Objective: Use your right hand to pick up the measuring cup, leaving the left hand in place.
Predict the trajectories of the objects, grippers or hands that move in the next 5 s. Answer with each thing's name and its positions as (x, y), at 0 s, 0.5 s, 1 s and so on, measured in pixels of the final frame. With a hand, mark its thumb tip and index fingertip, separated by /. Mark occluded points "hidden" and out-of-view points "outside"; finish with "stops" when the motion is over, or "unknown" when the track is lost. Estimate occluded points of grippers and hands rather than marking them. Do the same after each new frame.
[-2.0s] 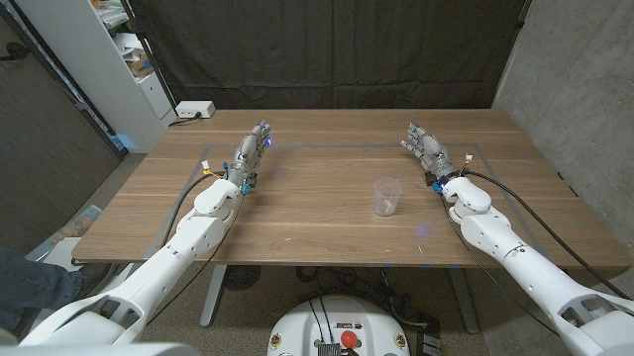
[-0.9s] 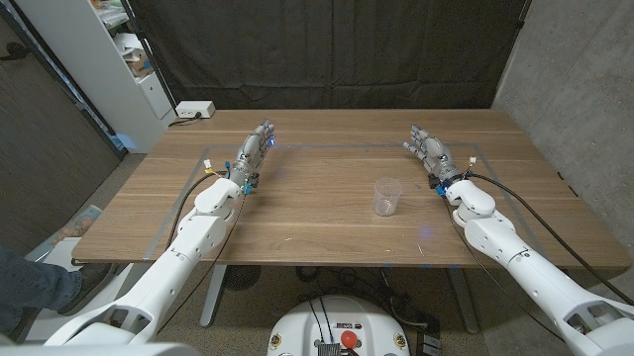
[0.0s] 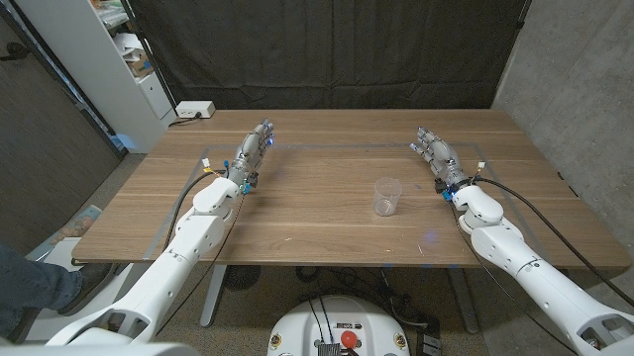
right robot hand: (411, 145)/(420, 128) (414, 147)/(424, 129) (419, 149)/(428, 131) (422, 151)/(432, 134) (423, 151)/(434, 134) (425, 151)/(436, 134) (427, 153)/(437, 136) (427, 156)/(437, 138) (426, 159)/(436, 142) stops

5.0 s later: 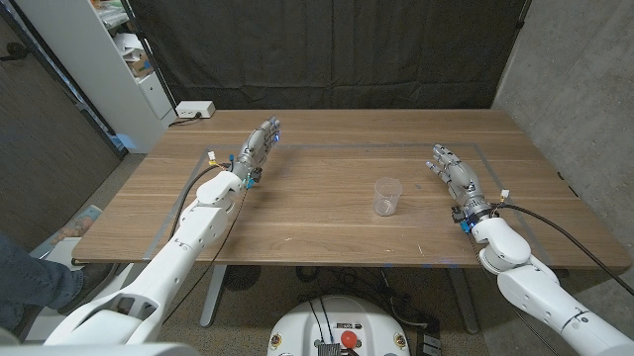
right robot hand: (427, 163)/(436, 145) (427, 165)/(436, 146) (428, 168)/(437, 150) (429, 171)/(438, 153) (430, 173)/(439, 155) (433, 177)/(441, 159) (434, 181)/(443, 163) (436, 185)/(444, 166) (431, 184)/(440, 169) (425, 187)/(439, 170) (420, 192)/(438, 171)

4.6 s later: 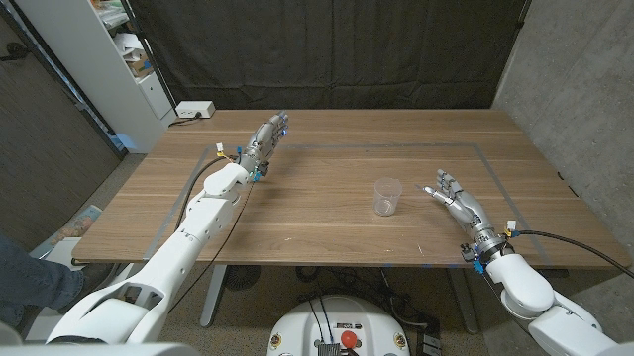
right robot hand: (424, 188)/(439, 170) (418, 193)/(438, 171) (413, 198)/(435, 172) (407, 202)/(431, 175) (401, 206)/(427, 177) (396, 206)/(421, 177) (391, 206)/(416, 177) (388, 204)/(412, 176) (384, 203)/(408, 174) (381, 203)/(404, 173) (377, 204)/(401, 174)

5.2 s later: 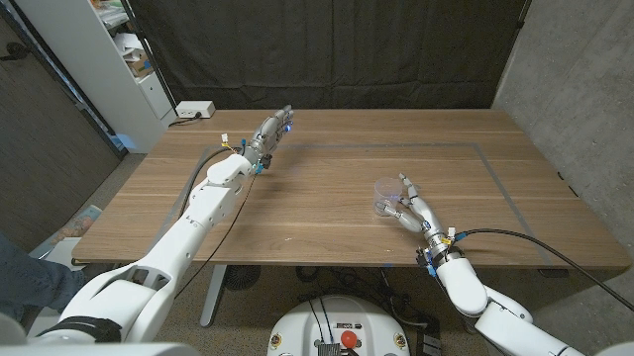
right robot hand: (376, 204)/(400, 174) (376, 204)/(400, 173) (375, 203)/(397, 172) (373, 201)/(394, 170) (372, 199)/(392, 169) (374, 199)/(390, 170) (376, 198)/(389, 171) (378, 197)/(388, 173) (379, 195)/(389, 171) (381, 192)/(390, 169) (381, 188)/(391, 166)

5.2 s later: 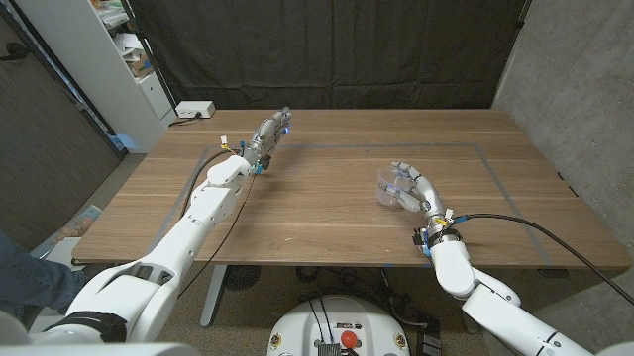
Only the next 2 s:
clear plastic measuring cup: (390, 186) (392, 181) (393, 176) (394, 170) (394, 167)
right robot hand: (380, 185)/(391, 163) (382, 180)/(393, 157) (384, 176)/(394, 152) (387, 170)/(396, 146) (389, 167)/(396, 142)

